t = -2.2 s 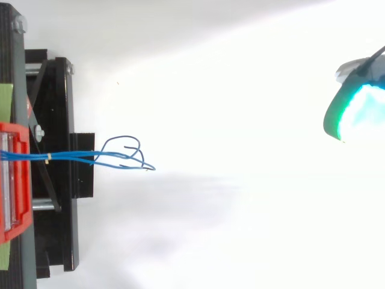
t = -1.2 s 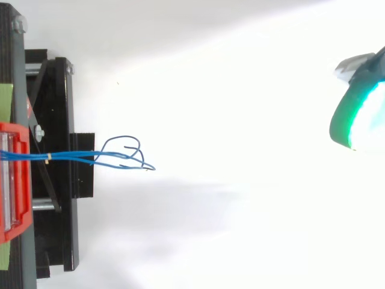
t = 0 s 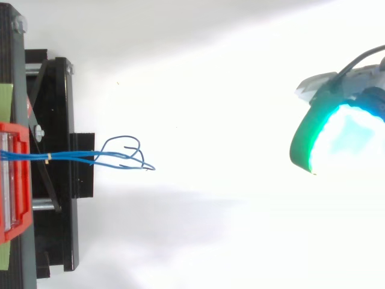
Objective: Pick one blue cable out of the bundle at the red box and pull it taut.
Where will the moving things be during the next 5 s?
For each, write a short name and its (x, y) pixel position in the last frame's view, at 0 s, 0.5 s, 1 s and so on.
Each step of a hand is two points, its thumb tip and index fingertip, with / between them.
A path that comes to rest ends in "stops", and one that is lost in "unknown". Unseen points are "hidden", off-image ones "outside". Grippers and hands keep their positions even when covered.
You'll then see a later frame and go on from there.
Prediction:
taped blue cable bundle: (90, 155) (90, 155) (90, 155) (90, 155) (90, 155) (90, 155) (90, 155) (90, 155) (90, 155) (89, 158) (86, 176)
single blue cable: (88, 161) (88, 161) (88, 161) (88, 161) (88, 161) (88, 161) (88, 161) (88, 161) (88, 161) (87, 164) (83, 183)
robot hand: (384, 204)/(320, 173) (384, 199)/(295, 168) (371, 210)/(243, 180) (322, 181)/(197, 151) (284, 164)/(170, 125) (238, 162)/(142, 119) (188, 163)/(114, 119) (151, 164)/(93, 118) (124, 170)/(74, 125) (96, 192)/(57, 149) (86, 219)/(54, 175)

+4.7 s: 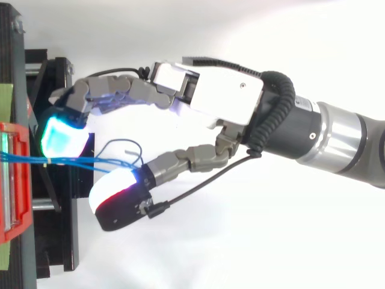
taped blue cable bundle: (88, 161) (85, 187) (85, 182) (90, 186) (90, 189) (89, 190) (90, 189) (90, 191) (91, 194) (94, 198) (96, 197)
single blue cable: (85, 167) (81, 193) (82, 191) (86, 192) (87, 194) (87, 194) (88, 194) (88, 195) (89, 199) (91, 203) (93, 201)
robot hand: (91, 205)/(58, 161) (82, 229)/(52, 184) (74, 232)/(47, 189) (64, 225)/(49, 193) (62, 220)/(52, 197) (60, 215)/(56, 198) (60, 212)/(60, 200) (63, 213)/(64, 203) (66, 218)/(68, 210) (68, 223)/(70, 214) (72, 221)/(76, 212)

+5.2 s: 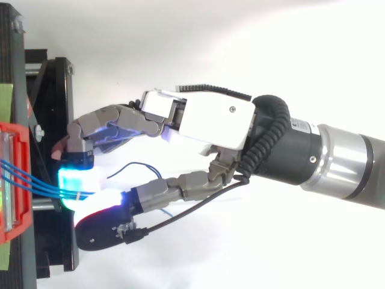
taped blue cable bundle: (96, 195) (101, 195) (103, 194) (104, 198) (107, 200) (109, 200) stops
single blue cable: (94, 199) (97, 198) (100, 197) (101, 201) (103, 204) (105, 204) (107, 202) (107, 202) (107, 204) (107, 205) (107, 207)
robot hand: (75, 218)/(79, 210) (78, 219)/(82, 210) (82, 219)/(86, 210) (84, 224)/(89, 212) (87, 231)/(92, 214) (93, 238)/(95, 216) (97, 241)/(97, 214) (87, 230)/(97, 214) (86, 229)/(97, 215) (88, 232)/(97, 216) (89, 235)/(98, 217)

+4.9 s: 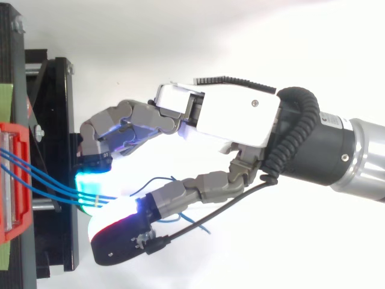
single blue cable: (106, 207) (107, 208) (108, 208) (107, 210) (105, 210) (104, 209) (104, 213) (99, 217) (90, 218) (87, 212) (86, 211)
robot hand: (88, 234)/(97, 217) (93, 238)/(98, 217) (101, 243)/(99, 217) (97, 250)/(99, 218) (87, 232)/(98, 218) (87, 227)/(98, 217) (89, 233)/(98, 219) (96, 243)/(97, 219) (101, 250)/(97, 219) (86, 230)/(97, 218) (85, 224)/(97, 217)

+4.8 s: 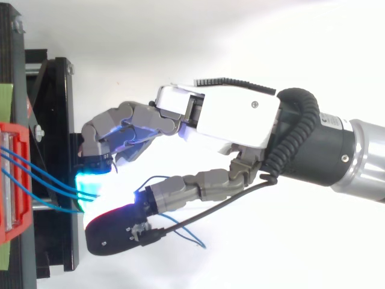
robot hand: (84, 221)/(97, 217) (86, 227)/(97, 218) (89, 236)/(97, 218) (88, 232)/(97, 218) (86, 222)/(98, 217) (96, 239)/(100, 218) (93, 236)/(100, 219) (94, 230)/(103, 217) (97, 236)/(104, 218) (94, 233)/(104, 218) (93, 229)/(105, 218)

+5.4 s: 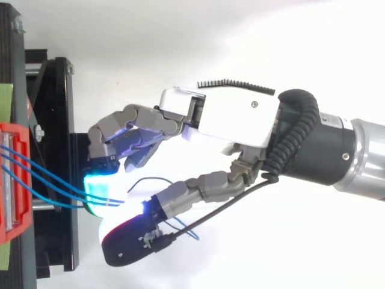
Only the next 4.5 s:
robot hand: (100, 235)/(106, 218) (88, 220)/(105, 218) (88, 218)/(106, 217) (88, 216)/(106, 217) (91, 220)/(106, 217) (93, 226)/(106, 217) (96, 232)/(106, 218) (99, 240)/(106, 219) (96, 234)/(107, 219) (99, 235)/(107, 218)

